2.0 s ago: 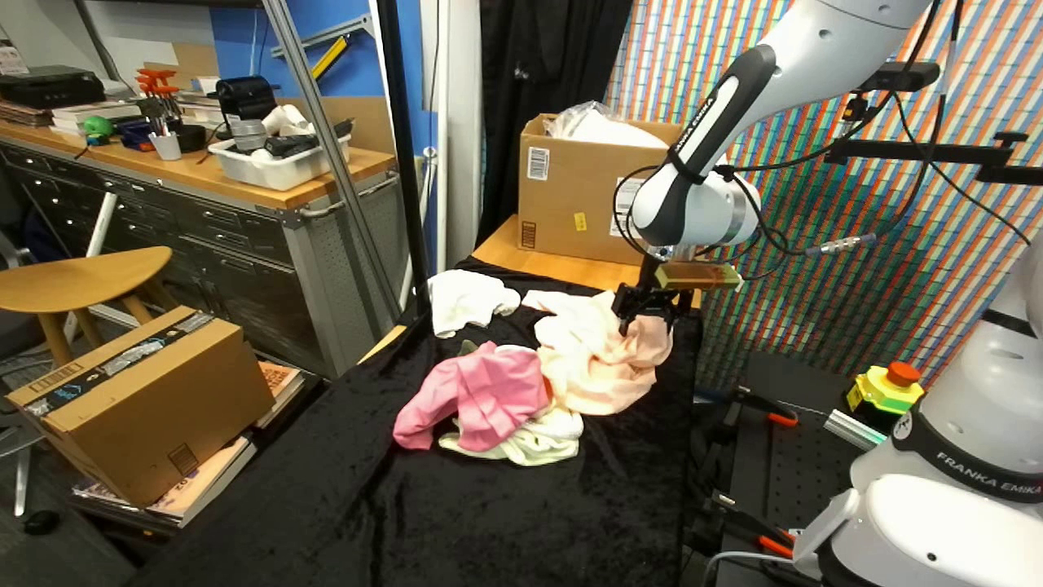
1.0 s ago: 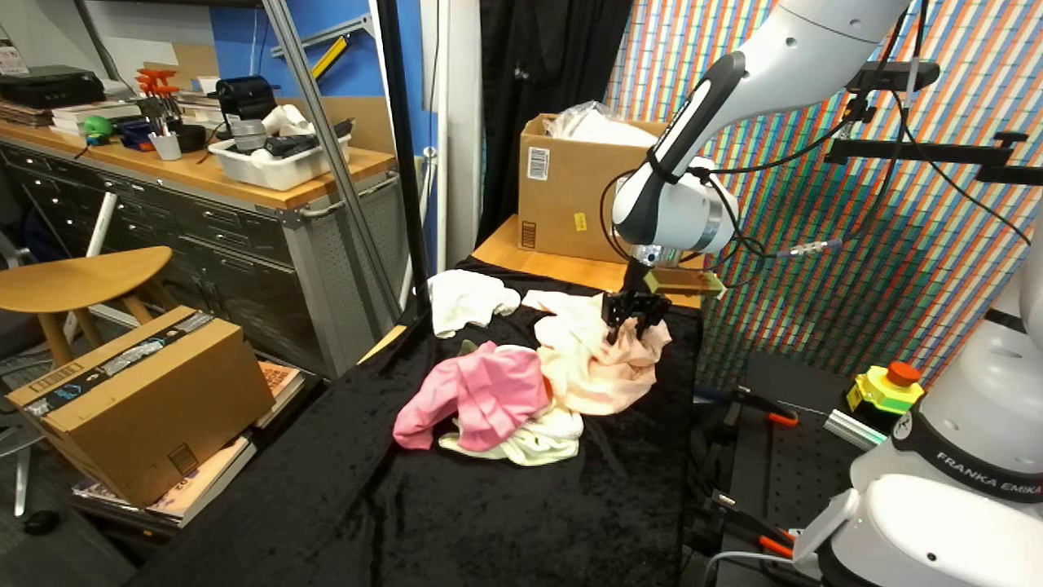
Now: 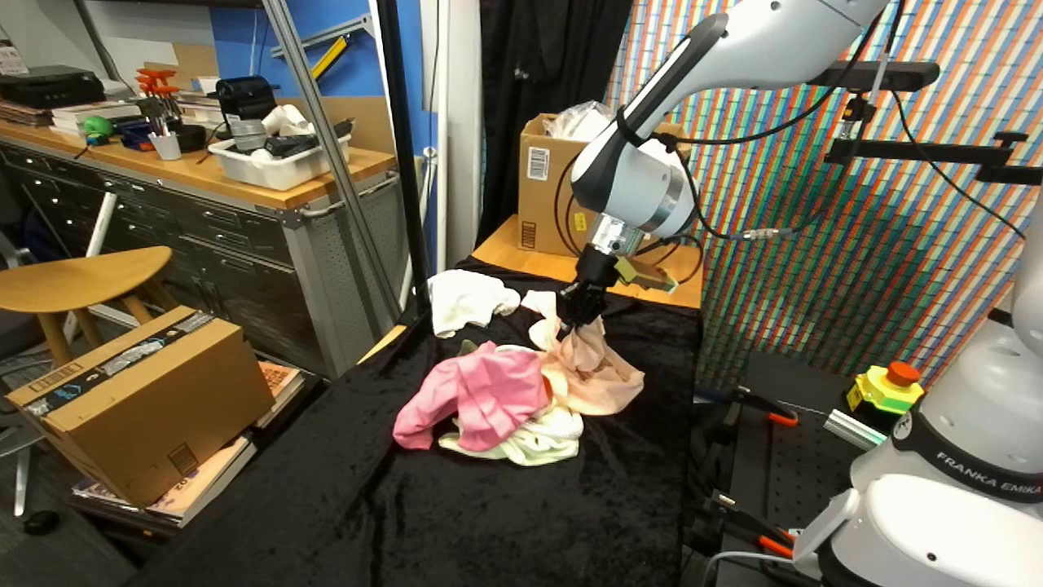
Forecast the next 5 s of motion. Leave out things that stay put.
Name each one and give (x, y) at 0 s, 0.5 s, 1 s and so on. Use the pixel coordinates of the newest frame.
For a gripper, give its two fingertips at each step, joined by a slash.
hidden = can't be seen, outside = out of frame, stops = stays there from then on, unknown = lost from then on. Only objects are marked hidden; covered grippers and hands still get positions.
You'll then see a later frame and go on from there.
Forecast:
peach cloth: (583, 357) (566, 358) (539, 342) (514, 327) (502, 339) (499, 367) (494, 379) (489, 391) stops
gripper: (565, 342)/(562, 342) (522, 342)/(520, 343) (495, 291)/(493, 292) (471, 258)/(470, 259) (460, 306)/(459, 308) (482, 354)/(476, 366) (480, 319)/(463, 346) (482, 262)/(456, 286) (488, 213)/(459, 229) (480, 222)/(453, 236) (484, 245)/(460, 258)

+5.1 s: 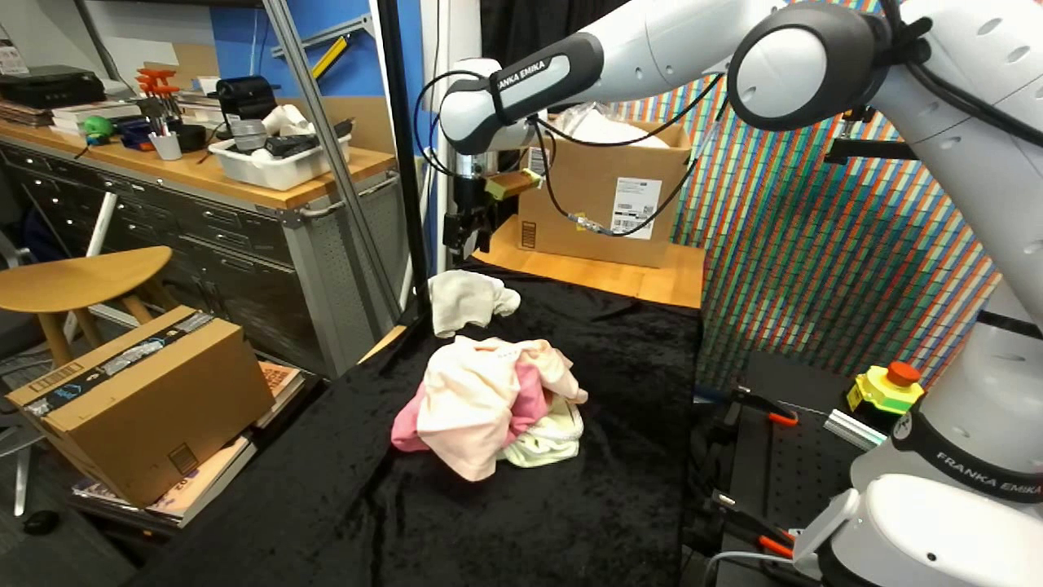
white cloth: (469, 302) (469, 302) (469, 302) (469, 302) (469, 302) (471, 298) (472, 291) (471, 264) (477, 241) (486, 250) (492, 291)
gripper: (485, 251)/(461, 264) (484, 272)/(462, 283) (476, 285)/(458, 296) (469, 275)/(453, 291) (464, 277)/(446, 294) (476, 284)/(458, 299) (466, 278)/(459, 283) (459, 242)/(456, 244) (468, 214)/(464, 215) (476, 221)/(473, 223) (483, 270)/(480, 273)

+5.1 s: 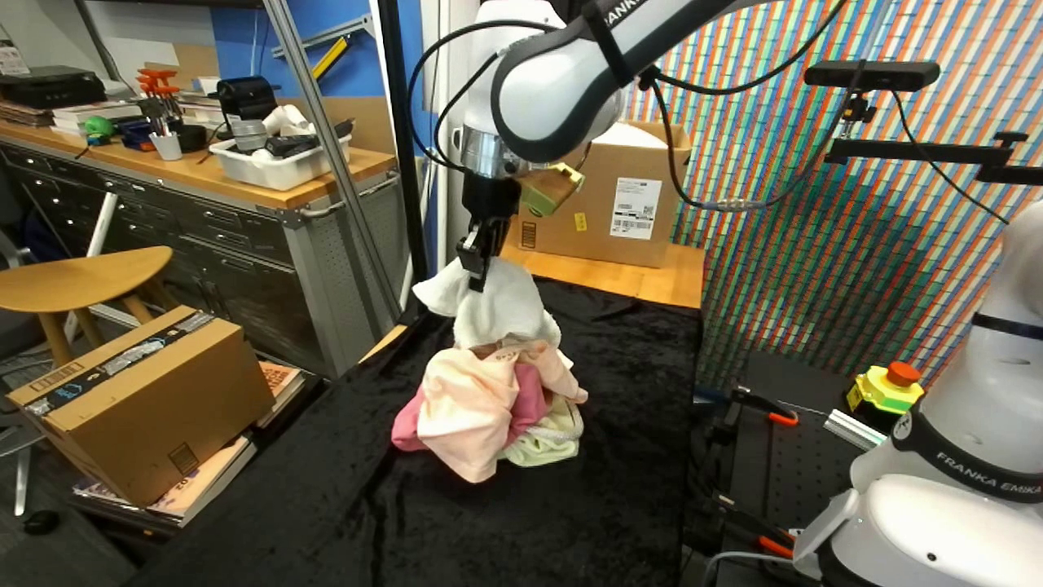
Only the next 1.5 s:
white cloth: (494, 303) (495, 340) stops
gripper: (481, 285)/(477, 288) (490, 335)/(486, 342) (512, 322)/(491, 349) (536, 305)/(508, 340)

